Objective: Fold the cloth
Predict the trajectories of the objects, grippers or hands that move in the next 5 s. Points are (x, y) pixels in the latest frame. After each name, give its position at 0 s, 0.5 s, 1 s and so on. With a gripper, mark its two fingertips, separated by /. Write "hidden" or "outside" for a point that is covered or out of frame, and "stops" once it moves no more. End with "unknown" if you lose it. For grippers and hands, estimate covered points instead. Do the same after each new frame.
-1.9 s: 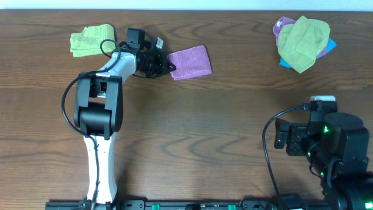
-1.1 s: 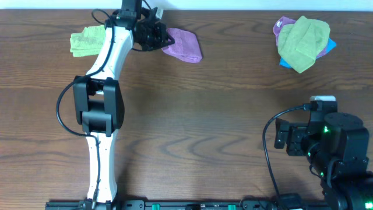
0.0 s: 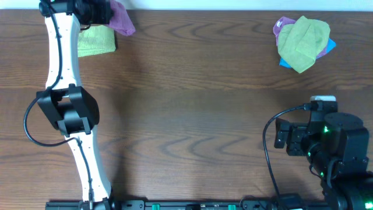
folded purple cloth: (119, 18) (114, 24) (109, 29) (102, 32) (97, 33) stops
robot's left gripper: (111, 12)/(112, 12) (99, 13)/(100, 13) (100, 30)/(100, 30) (89, 36)/(91, 36) (57, 35)/(83, 35) (65, 9)/(94, 9) (69, 18)/(99, 8) (92, 17)/(116, 3) (85, 18)/(109, 4) (49, 16)/(78, 4) (29, 100)/(77, 98)
robot's right gripper: (277, 120)/(315, 121) (278, 119)/(315, 121) (278, 118)/(315, 121) (278, 118)/(315, 121) (278, 118)/(315, 121) (278, 113)/(316, 116) stops

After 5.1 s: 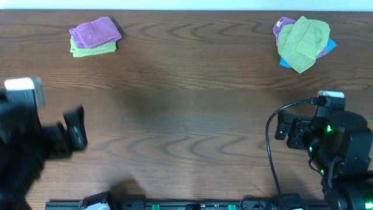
robot's left gripper: (35, 113)/(82, 111) (64, 140)/(108, 145) (78, 115)/(117, 121) (71, 116)/(105, 111) (74, 116)/(104, 109) (79, 116)/(109, 111) (81, 121)/(110, 115) (81, 122)/(108, 115) (81, 122)/(110, 116) stops
robot's right gripper: (280, 111)/(318, 115) (280, 111)/(318, 115) (280, 111)/(318, 115) (280, 111)/(318, 115) (280, 111)/(318, 115) (280, 111)/(318, 115) (280, 111)/(318, 115) (280, 111)/(318, 115) (280, 111)/(318, 115) (280, 111)/(318, 115) (285, 117)/(324, 120)

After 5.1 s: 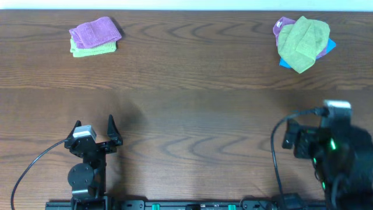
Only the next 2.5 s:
robot's right gripper: (291, 119)/(332, 122) (279, 122)/(316, 123) (273, 126)/(308, 127) (270, 128)/(303, 129) stops

